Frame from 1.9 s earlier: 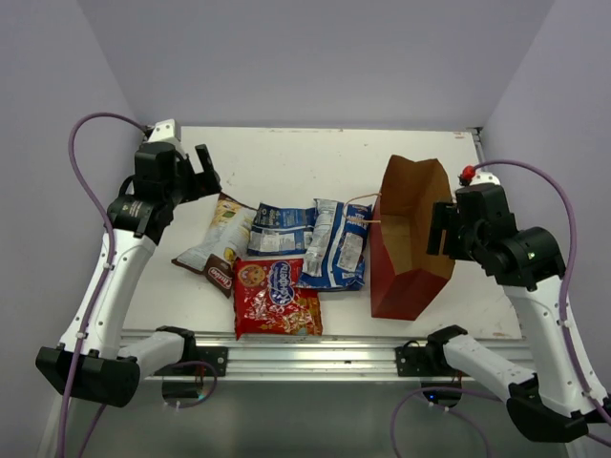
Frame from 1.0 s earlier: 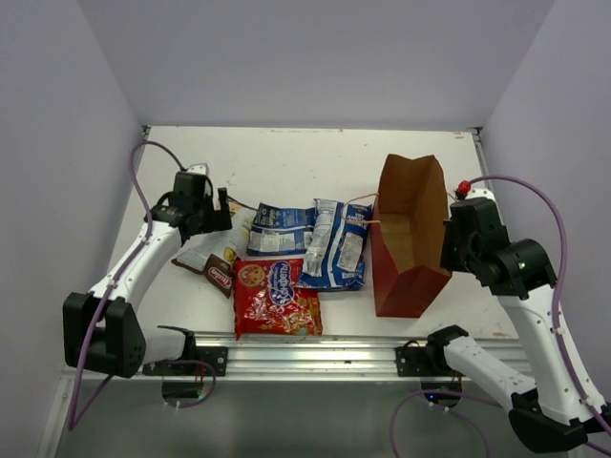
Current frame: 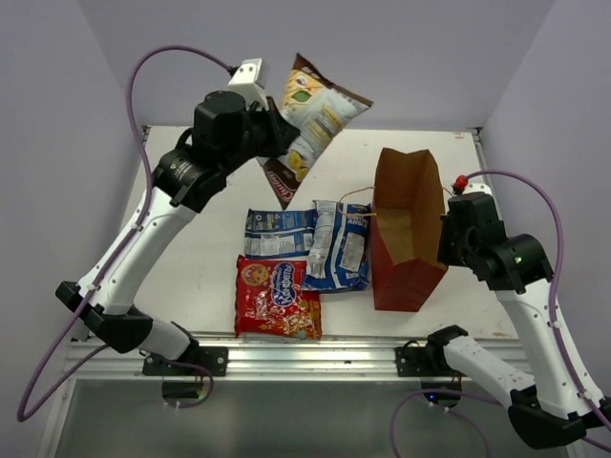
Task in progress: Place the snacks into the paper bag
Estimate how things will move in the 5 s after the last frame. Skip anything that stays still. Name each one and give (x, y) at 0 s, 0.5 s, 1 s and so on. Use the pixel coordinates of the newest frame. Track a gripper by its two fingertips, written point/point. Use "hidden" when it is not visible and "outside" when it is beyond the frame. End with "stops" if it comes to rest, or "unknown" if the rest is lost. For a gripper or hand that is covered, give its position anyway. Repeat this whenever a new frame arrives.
red paper bag: (408, 231) (419, 233) (425, 235) (422, 241) (431, 239) (416, 230) (413, 225) stops
brown and white chip bag: (307, 127) (404, 186) (446, 132) (477, 146) (460, 207) (425, 216) (417, 224) stops
large blue chip bag: (338, 247) (338, 247) (338, 247) (338, 247) (338, 247) (336, 246) (336, 246) (336, 246) (336, 244) (360, 167) (431, 166)
robot's left gripper: (296, 131)/(296, 131) (397, 182)/(397, 182) (430, 135)/(430, 135) (458, 156)/(458, 156) (437, 214)/(443, 219) (408, 169)/(434, 186) (343, 185)/(375, 196) (315, 232)/(343, 239) (328, 241)/(328, 241) (334, 154)/(334, 154) (435, 146)/(435, 146)

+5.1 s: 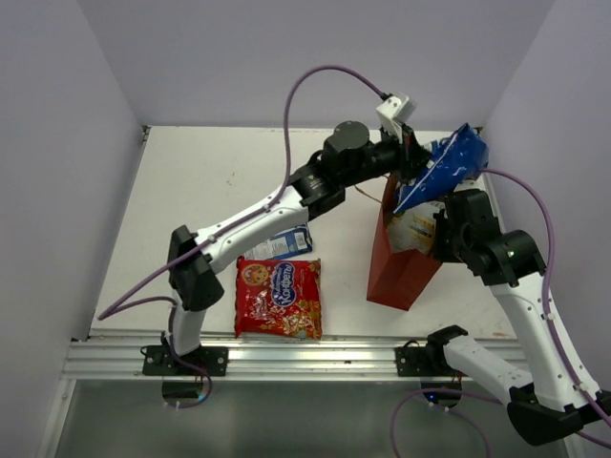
red paper bag: (413, 225) (411, 227) (409, 226) (400, 227) (399, 226) stops
large blue chip bag: (442, 168) (421, 196) (416, 198) (393, 196) (391, 195) (390, 195) (390, 195) (390, 195) (390, 196) (398, 205) (383, 200)
small blue snack bag: (273, 235) (273, 235) (273, 235) (273, 235) (273, 235) (278, 235) (294, 184) (389, 162) (399, 181) (381, 224) (409, 226)
robot's left gripper: (441, 158)/(441, 158) (418, 188)/(421, 189) (382, 134)/(419, 144) (229, 210)/(261, 206) (226, 233)/(257, 229) (246, 234)/(246, 234) (287, 142)/(287, 142) (402, 114)/(402, 114) (405, 161)/(405, 161) (395, 209)/(395, 209) (375, 176)/(406, 188)

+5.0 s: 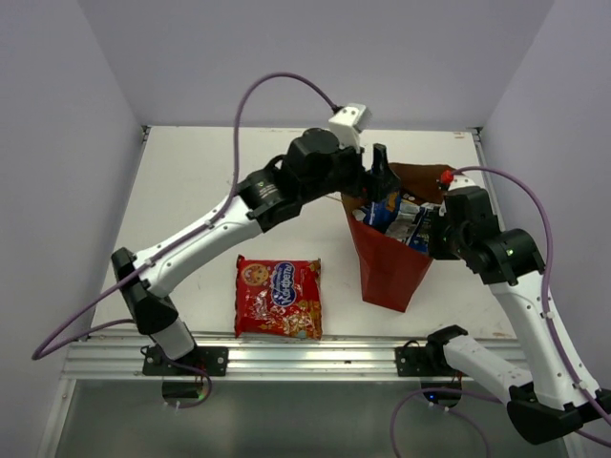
red cookie bag: (278, 298) (278, 298) (280, 298) (288, 275) (367, 136) (404, 207) (406, 227) (406, 235) stops
robot's left gripper: (366, 170)/(398, 180) (242, 289)/(276, 292) (236, 303)/(268, 301) (267, 271)/(267, 271) (360, 124)/(360, 124) (403, 194)/(403, 194) (394, 218)/(411, 233) (342, 147)/(379, 160) (325, 178)/(355, 184) (322, 189)/(351, 195) (350, 197)/(350, 197)

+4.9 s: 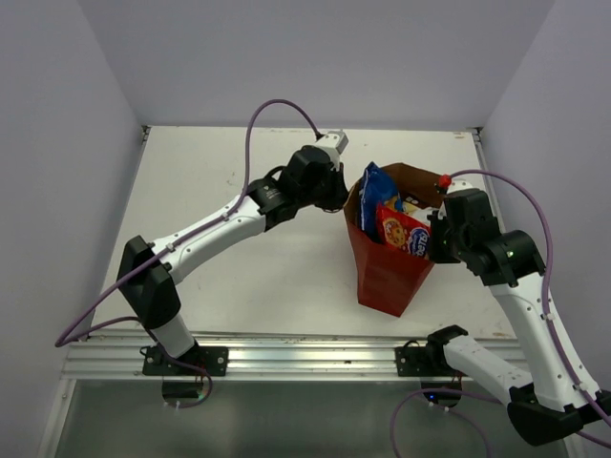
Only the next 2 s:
red paper bag: (394, 232) (380, 223) (354, 214) (343, 228) (336, 234)
brown and white chip bag: (410, 220) (393, 210) (365, 199) (349, 212) (341, 218)
large blue chip bag: (378, 202) (359, 197) (324, 194) (312, 211) (306, 219)
red cookie bag: (404, 236) (390, 228) (365, 222) (353, 238) (347, 245)
robot's left gripper: (349, 197)/(349, 197) (339, 199)/(339, 199) (293, 190)/(293, 190) (277, 212)/(277, 212) (257, 143)/(300, 139)
robot's right gripper: (430, 249)/(430, 249) (425, 234)/(426, 234) (383, 222)/(383, 222) (366, 232)/(372, 230) (378, 198)/(408, 192)

